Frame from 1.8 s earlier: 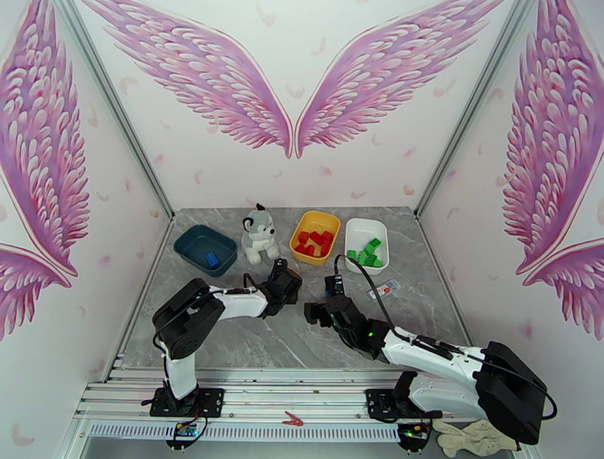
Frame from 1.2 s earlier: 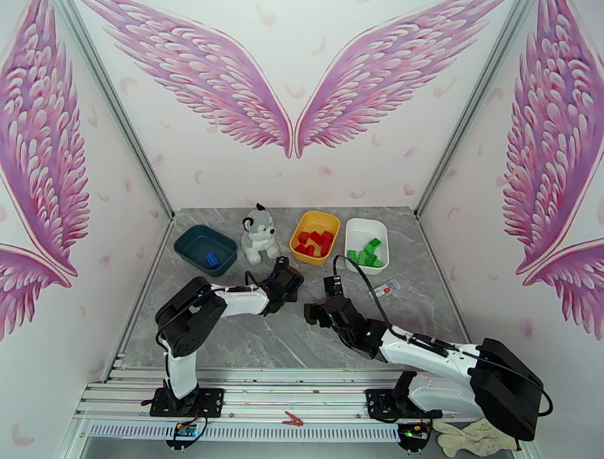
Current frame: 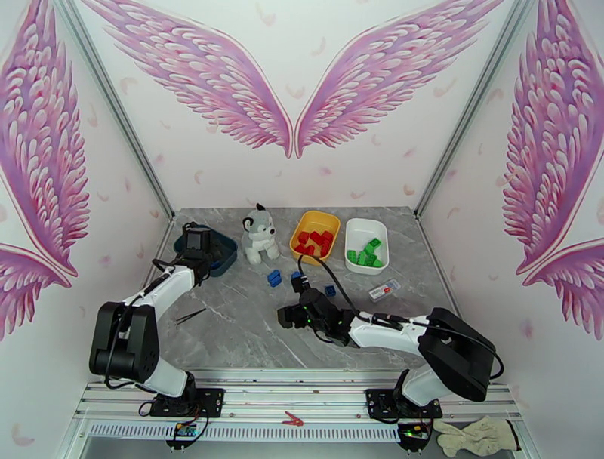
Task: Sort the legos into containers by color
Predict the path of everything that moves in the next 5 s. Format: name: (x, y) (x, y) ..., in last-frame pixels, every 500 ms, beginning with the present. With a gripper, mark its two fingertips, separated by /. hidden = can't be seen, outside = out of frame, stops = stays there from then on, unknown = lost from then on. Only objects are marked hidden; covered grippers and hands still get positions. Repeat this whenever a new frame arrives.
blue lego brick: (297, 278) (297, 278) (297, 278) hidden hidden (306, 273) hidden hidden hidden hidden (252, 262)
left gripper: (203, 250)/(217, 252) (219, 262)/(243, 267) (250, 280)/(273, 287) (282, 273)/(302, 282) (291, 270)/(309, 278) (292, 271)/(309, 280) (296, 272)/(310, 280) (300, 272)/(311, 279) (299, 271)/(308, 277) (266, 268)/(277, 271) (239, 262)/(254, 265)
right gripper: (280, 321)/(280, 311) (292, 312)/(292, 301) (302, 304)/(302, 294) (309, 307)/(309, 297) (315, 310)/(315, 299) stops

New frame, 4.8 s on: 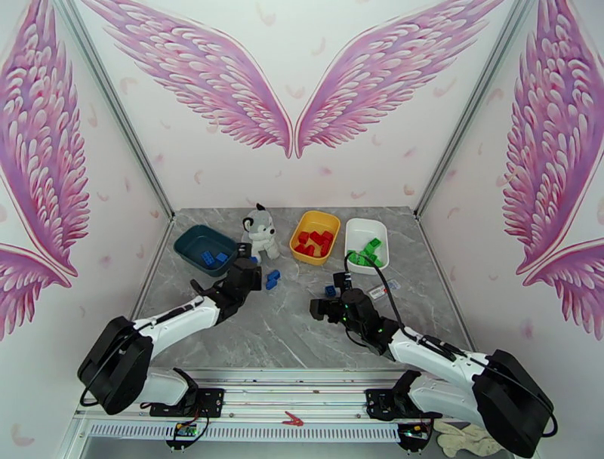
blue lego brick: (252, 262) hidden hidden (212, 265) (212, 265) (212, 265) (212, 265) hidden hidden hidden hidden
left gripper: (246, 265)/(259, 268) (227, 257)/(246, 261) (231, 261)/(254, 266) (272, 279)/(291, 288) (310, 287)/(325, 299) (325, 283)/(339, 295) (325, 286)/(336, 294) (284, 273)/(294, 279) (232, 258)/(243, 261) (208, 249)/(224, 252) (214, 259)/(236, 265)
right gripper: (312, 313)/(312, 302) (311, 311)/(311, 301) (314, 309)/(315, 298) (328, 305)/(331, 293) (346, 304)/(350, 291) (349, 306)/(353, 293) (348, 306)/(353, 293) (324, 309)/(327, 297) (293, 314)/(294, 303) (279, 315)/(279, 305) (283, 312)/(283, 302)

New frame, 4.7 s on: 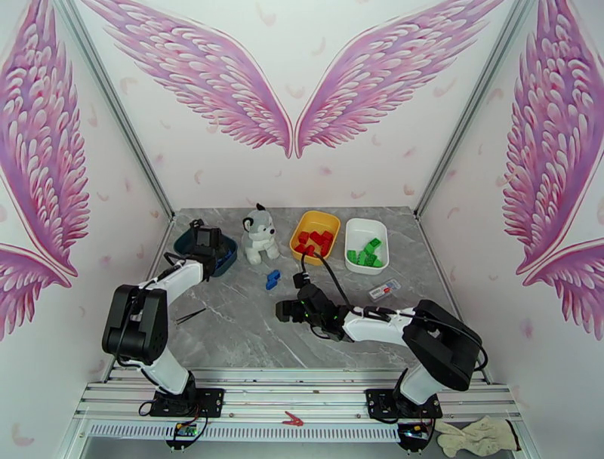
blue lego brick: (274, 276) (274, 276) (274, 276) (270, 272) (266, 269) (263, 266) (262, 266) (262, 266) (261, 265) (261, 265) hidden
blue lego brick: (271, 283) (271, 283) (271, 283) (271, 281) (272, 279) (266, 275) (239, 261) (211, 247) (199, 241) stops
left gripper: (206, 247)/(226, 251) (222, 269)/(245, 275) (248, 293)/(268, 300) (254, 288)/(271, 295) (260, 284)/(273, 290) (260, 278)/(273, 283) (240, 267)/(258, 271) (220, 255)/(243, 260) (229, 264)/(251, 269) (247, 268)/(266, 274) (255, 265)/(268, 269)
right gripper: (278, 315)/(278, 304) (286, 312)/(286, 301) (295, 311)/(295, 300) stops

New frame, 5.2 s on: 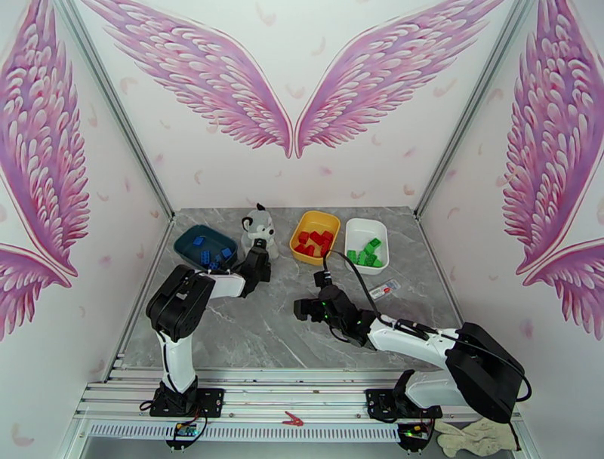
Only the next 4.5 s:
left gripper: (257, 264)/(267, 268) (234, 260)/(246, 263) (211, 256)/(226, 259) (195, 251)/(216, 251) (181, 244)/(211, 242) (173, 250)/(207, 244) (166, 264)/(204, 252) (171, 277)/(208, 268) (173, 270)/(209, 262) (174, 270)/(210, 264)
right gripper: (296, 313)/(296, 302) (296, 313)/(296, 303) (296, 314)/(295, 304) (295, 312)/(294, 301) (295, 307)/(294, 296) (312, 291)/(324, 285) (341, 268)/(374, 270) (354, 269)/(392, 270) (357, 269)/(395, 269) (358, 264)/(394, 264)

